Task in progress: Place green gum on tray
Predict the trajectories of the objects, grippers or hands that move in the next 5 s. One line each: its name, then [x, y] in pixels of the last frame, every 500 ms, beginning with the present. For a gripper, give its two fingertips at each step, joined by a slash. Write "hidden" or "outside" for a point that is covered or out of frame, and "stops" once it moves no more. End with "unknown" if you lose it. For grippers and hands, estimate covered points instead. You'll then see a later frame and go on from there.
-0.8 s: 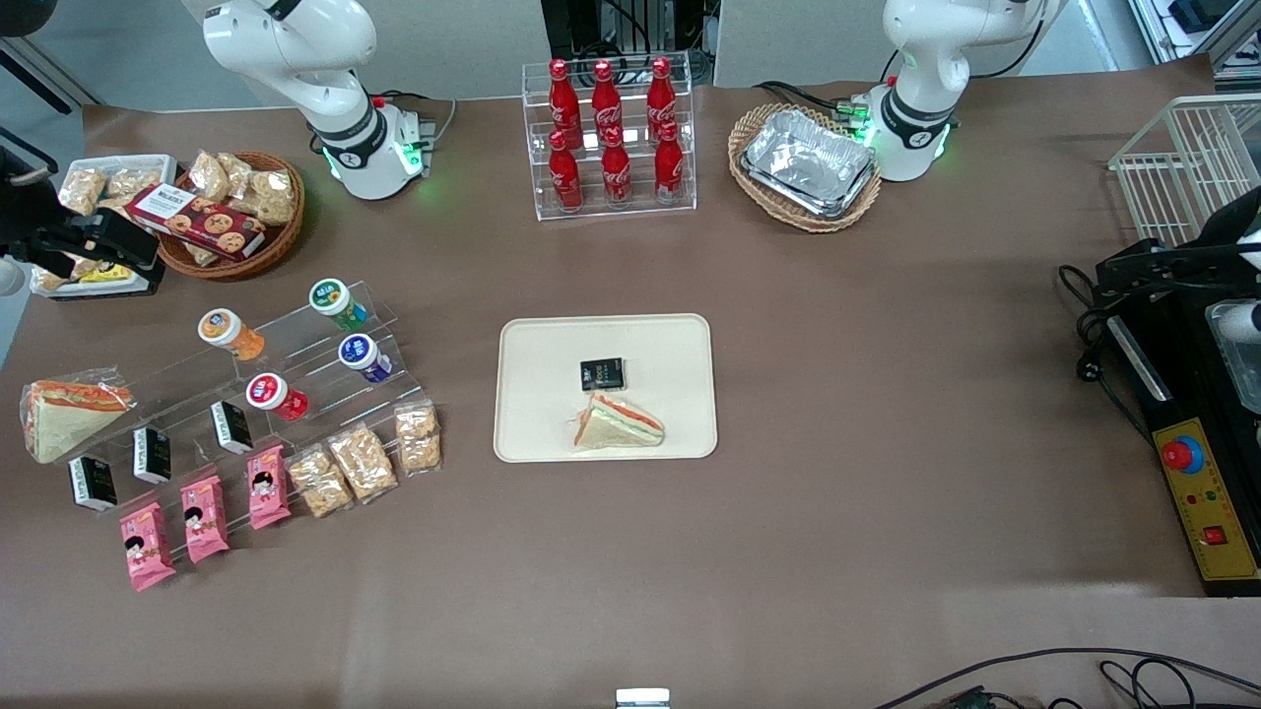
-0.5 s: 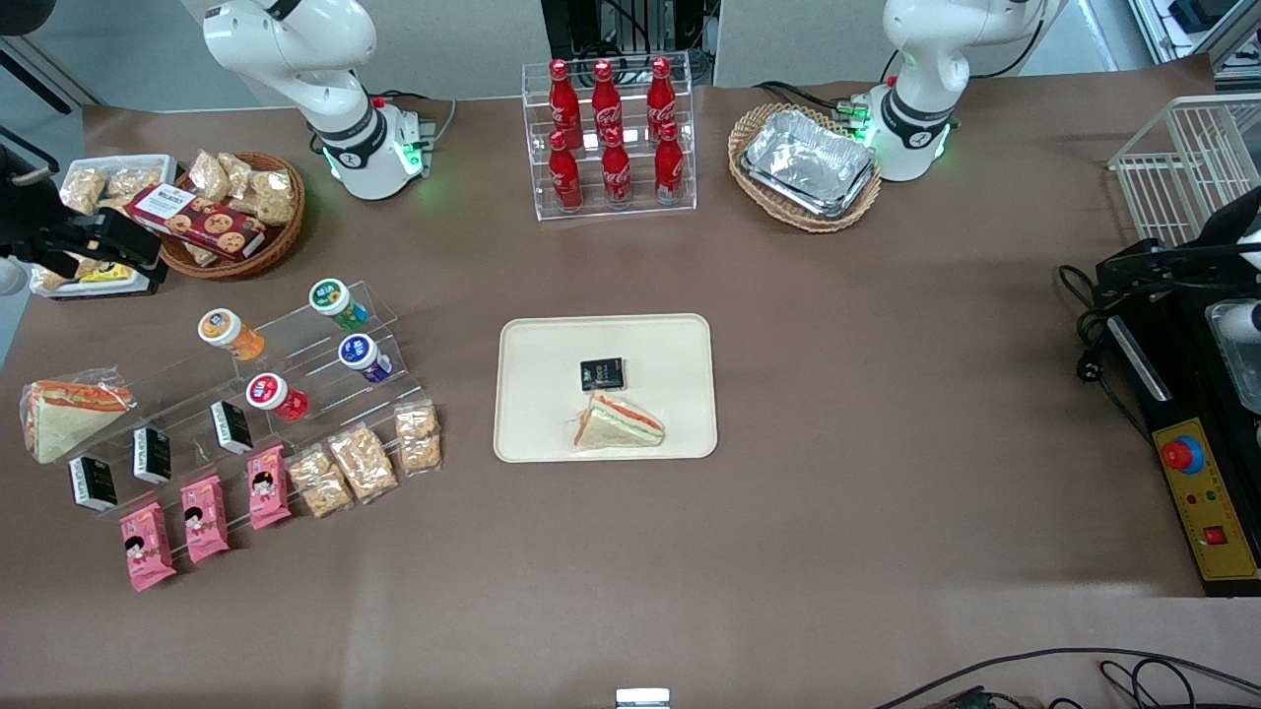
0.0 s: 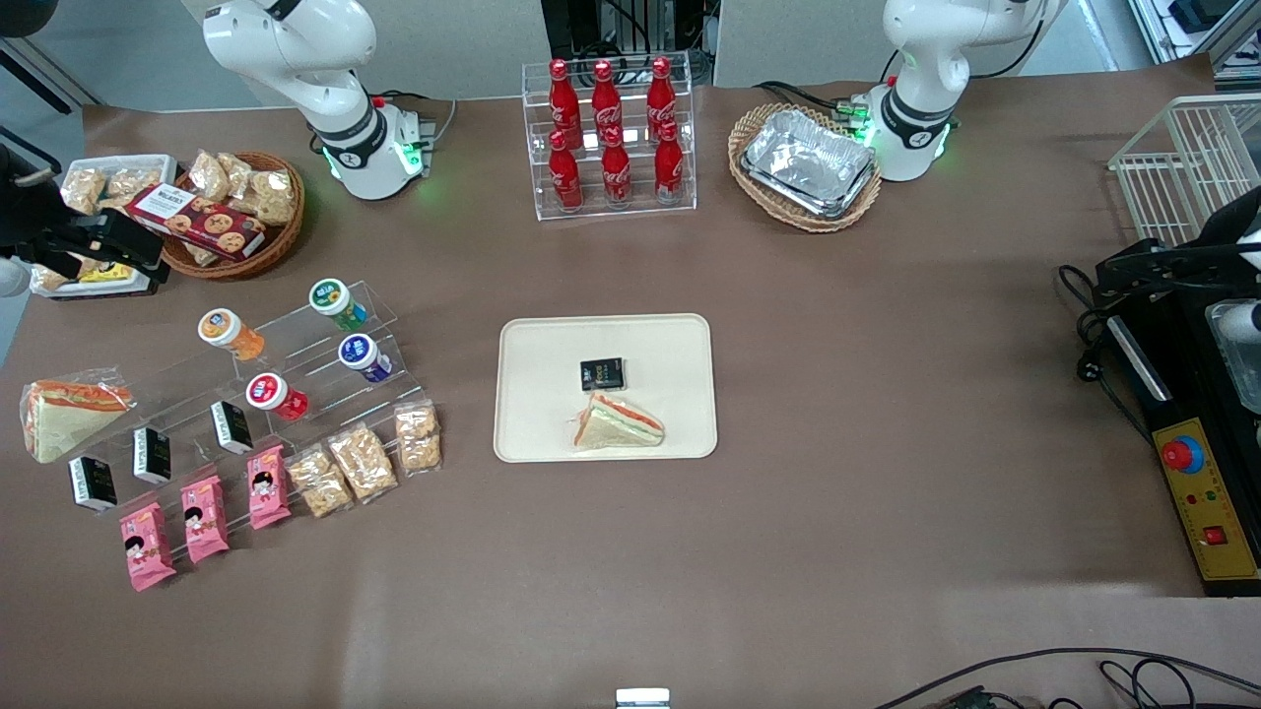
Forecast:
green gum bottle: [337, 303] [337, 303] [337, 303] [337, 303] [335, 304] [330, 307] [325, 309] [302, 301] [238, 272] [269, 248] [329, 238]
black gripper: [164, 246]/[154, 268] [178, 232]/[168, 255] [217, 225]/[206, 250] [296, 243]/[284, 268] [338, 266]/[326, 288] [336, 276]/[323, 301] [334, 286]/[319, 313] [314, 283]/[297, 311] [250, 247]/[229, 278] [279, 223]/[260, 255] [340, 215]/[322, 247]

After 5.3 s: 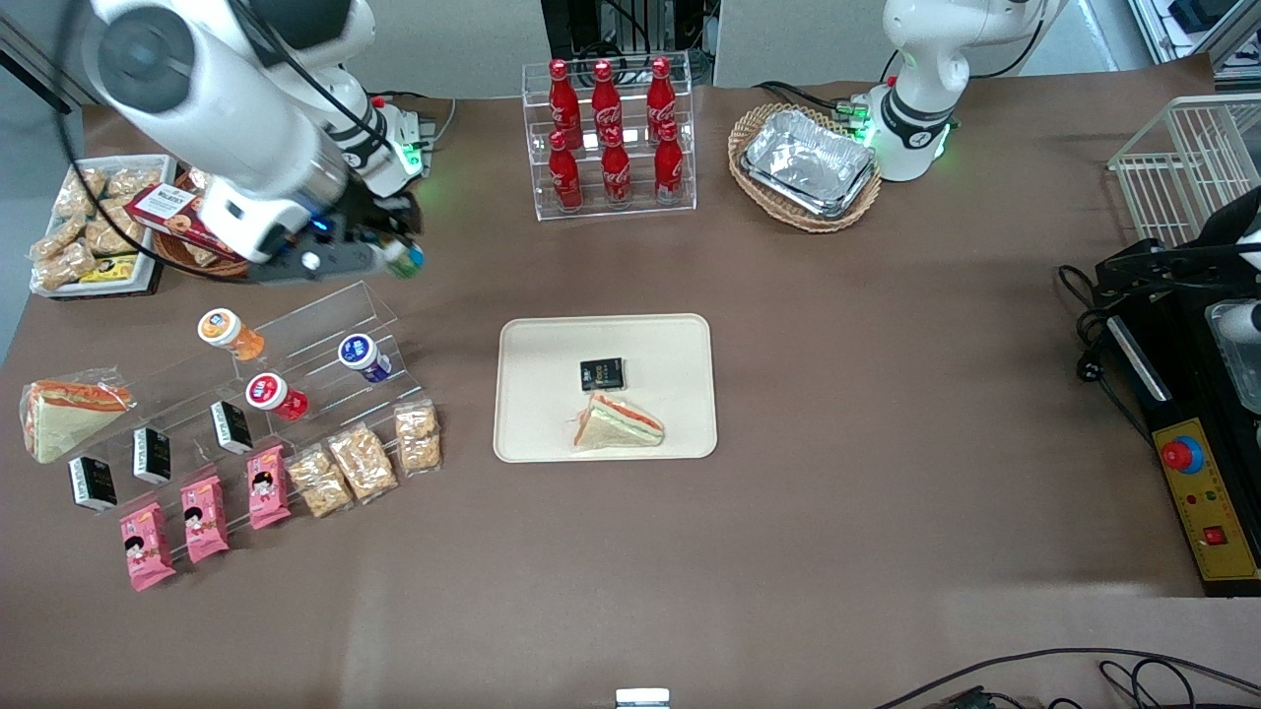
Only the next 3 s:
green gum bottle: [398, 256] [480, 314] [507, 341] [519, 351] [528, 358] stops
black gripper: [412, 234]/[394, 266] [491, 299]/[478, 324] [519, 329]/[505, 351] [533, 340]/[518, 362] [533, 350]/[516, 374] [459, 343]/[439, 373] [390, 331]/[374, 358]

